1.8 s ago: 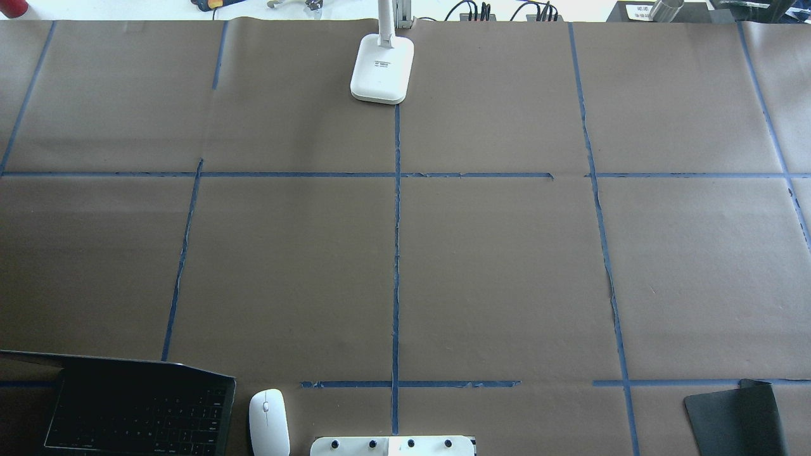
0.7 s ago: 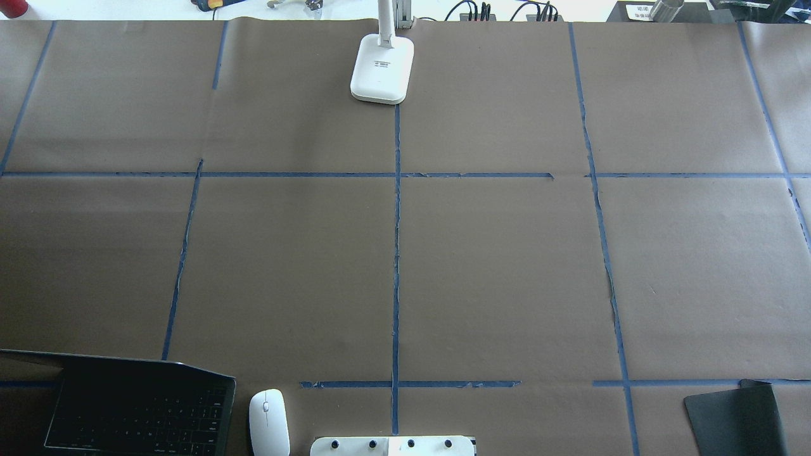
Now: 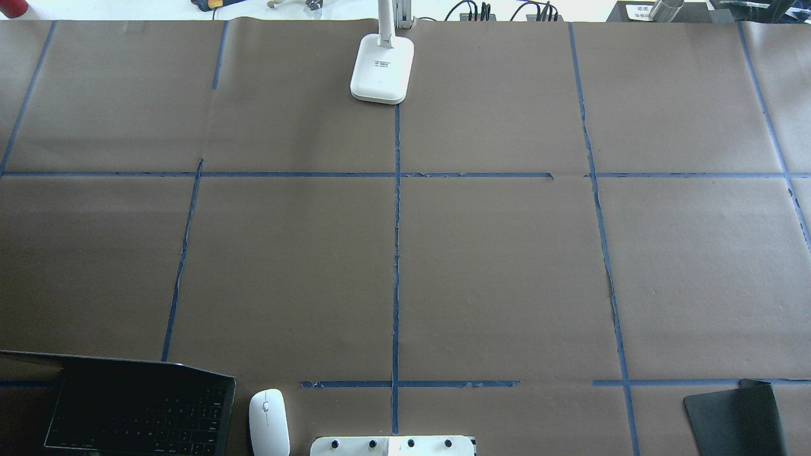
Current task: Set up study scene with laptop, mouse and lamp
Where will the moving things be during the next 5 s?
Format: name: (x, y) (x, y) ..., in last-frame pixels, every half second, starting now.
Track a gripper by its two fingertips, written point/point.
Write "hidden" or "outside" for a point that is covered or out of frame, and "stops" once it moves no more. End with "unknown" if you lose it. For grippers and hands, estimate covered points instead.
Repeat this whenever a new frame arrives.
open grey laptop: (127, 413) (127, 413) (127, 413) (127, 413) (127, 413) (127, 413) (127, 413) (127, 413) (127, 399) (128, 380) (133, 361)
robot's left gripper: outside outside outside (60, 246)/(51, 303) (95, 289)/(76, 352) (86, 317)/(60, 381) (86, 341)/(59, 402) (88, 351)/(69, 393) (79, 338)/(71, 360) (68, 308)/(67, 311) (79, 269)/(78, 272)

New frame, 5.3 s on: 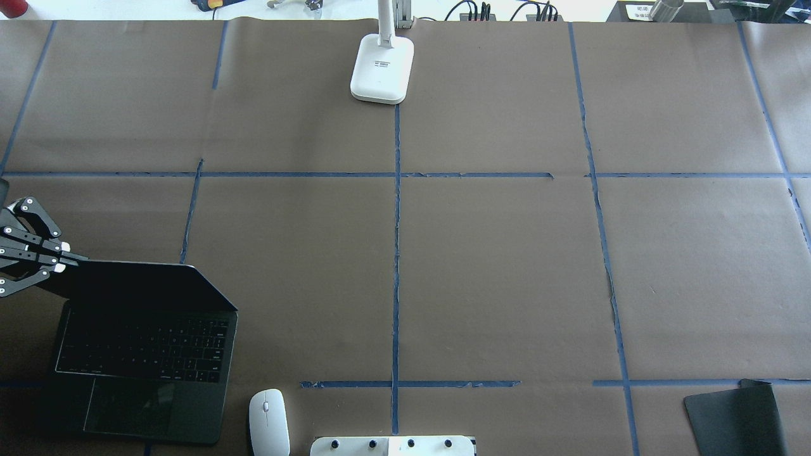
open grey laptop: (142, 351) (200, 283) (236, 238) (287, 183) (342, 157) (355, 149) (359, 140) (351, 133) stops
robot's left gripper: (104, 247)/(103, 250) (163, 197)/(162, 200) (224, 145)/(224, 147) (276, 104)/(276, 107) (335, 81)/(335, 83) (359, 71)/(359, 74) (351, 67)/(351, 70) (339, 57)/(339, 64) (330, 33)/(330, 62) (254, 33)/(255, 67) (176, 64)/(178, 113)

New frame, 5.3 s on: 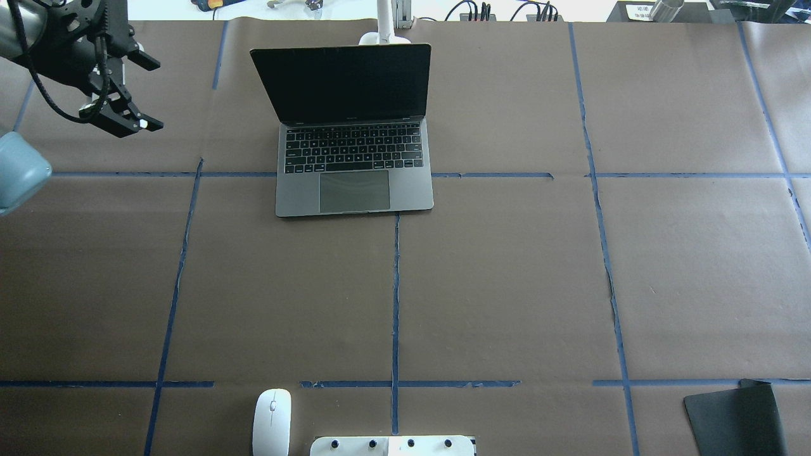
dark mouse pad: (736, 423) (736, 423) (736, 423) (736, 423) (736, 423) (736, 423) (736, 423) (731, 424) (732, 423) (696, 378) (645, 312)
robot's left gripper: (129, 91)/(134, 144) (27, 126)/(46, 172) outside outside stops
robot's right gripper: outside outside outside outside (801, 357)/outside (768, 382)/(810, 383) (751, 405)/(789, 403) (755, 410)/(765, 409) (757, 401)/(757, 401) (724, 349)/(724, 349) (664, 281)/(665, 282)

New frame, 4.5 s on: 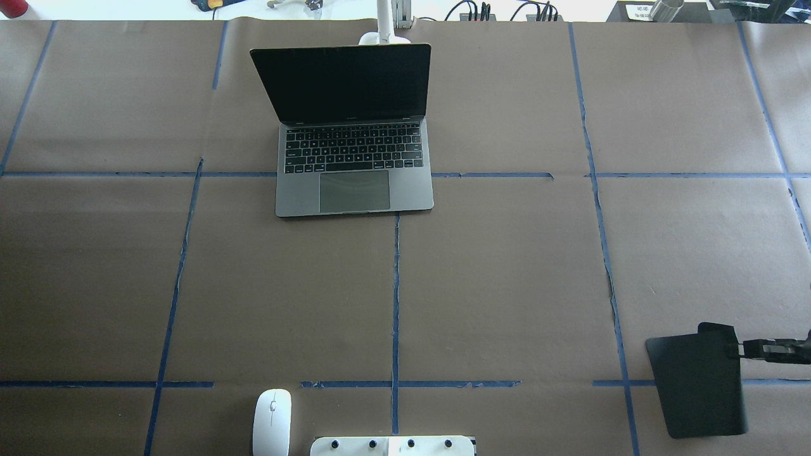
dark mouse pad: (698, 381) (647, 314) (603, 276) (539, 215) (497, 169) (495, 160) stops
robot's left gripper: outside outside outside outside outside outside outside outside (21, 207)/(76, 222) (116, 279)/(172, 287) (181, 360)/(237, 365)
robot's right gripper: (726, 351)/(726, 351) (667, 284)/(668, 285) (594, 218)/(595, 218) (536, 168)/(537, 169) (525, 140)/(526, 140) (520, 131)/(521, 132) (512, 133)/(544, 144) (561, 142)/(606, 143) (648, 161)/(695, 151) (791, 197)/outside outside

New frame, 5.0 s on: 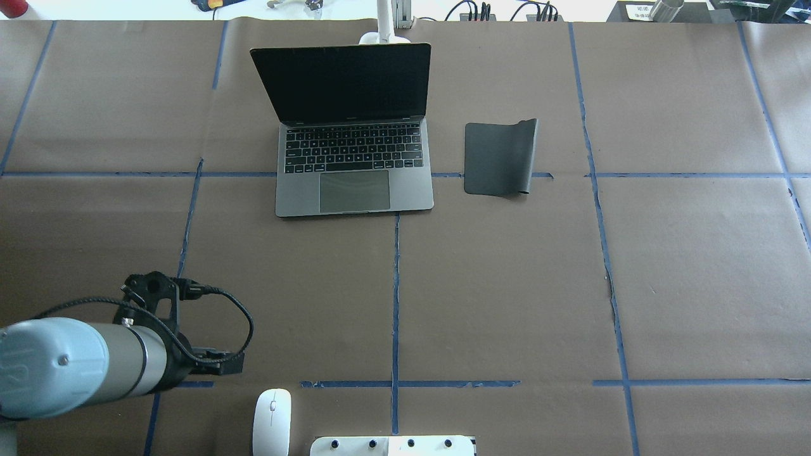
white computer mouse: (271, 424) (271, 424) (271, 424) (272, 424) (272, 424) (281, 401) (295, 366) (340, 310) (406, 243) (477, 188) (511, 172)
robot's left gripper: (179, 356)/(235, 361) (229, 395)/(283, 399) (245, 399)/(297, 403) (252, 401)/(300, 404) (264, 401)/(296, 404) (265, 398)/(297, 400) (271, 356)/(304, 357) (323, 281)/(356, 280) (403, 204)/(434, 200) (468, 163)/(495, 156) (484, 159)/(509, 148)

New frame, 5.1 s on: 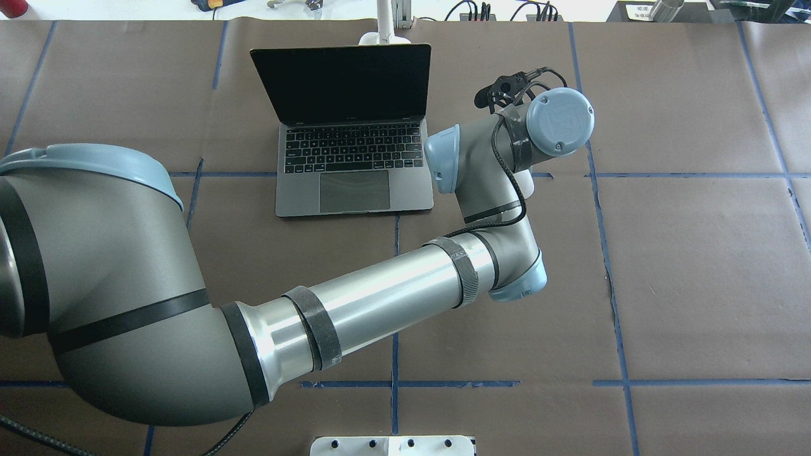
robot's left gripper: (488, 162)/(513, 151) (499, 165)/(524, 151) (496, 163)/(529, 143) (492, 162)/(533, 141) (493, 160)/(538, 146) (467, 167)/(515, 161) (379, 195)/(430, 198) (280, 210)/(332, 223) (176, 212)/(228, 229) (36, 193)/(89, 216) outside

